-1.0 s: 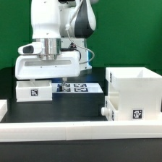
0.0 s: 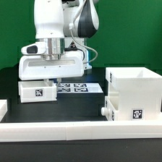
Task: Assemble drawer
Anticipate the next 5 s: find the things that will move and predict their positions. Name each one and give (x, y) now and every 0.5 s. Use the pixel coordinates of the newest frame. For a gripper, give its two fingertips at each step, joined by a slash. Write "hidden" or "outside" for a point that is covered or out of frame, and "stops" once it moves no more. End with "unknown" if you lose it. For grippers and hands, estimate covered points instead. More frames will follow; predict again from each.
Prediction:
white drawer with knob: (38, 91) (44, 91) (50, 91) (57, 91) (64, 91) (69, 88) (70, 90) (74, 93) (90, 94) (94, 95) (98, 95)
gripper: (51, 92)/(53, 92) (62, 90)/(63, 89) (64, 90)/(66, 90) (66, 89)/(66, 89) (65, 91)/(66, 90) (67, 87)/(67, 86) (65, 88)/(65, 87) (70, 91)/(70, 90) (83, 92)/(82, 91) (83, 92)/(83, 91) (87, 91)/(87, 90)

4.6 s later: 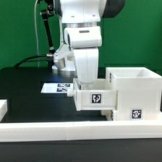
white drawer with knob: (94, 95) (99, 95) (103, 96) (106, 96) (106, 96) (106, 96) (106, 96) (106, 96) (118, 96) (128, 96) (128, 96)
gripper: (84, 92)/(84, 91) (88, 91)/(87, 91) (95, 93)/(94, 92) (97, 93)/(94, 88) (92, 77)/(87, 70) (82, 77)/(76, 71) (74, 90)/(69, 82) (81, 103)/(76, 92) (96, 104)/(91, 93) (111, 102)/(105, 91) (77, 98)/(73, 87)

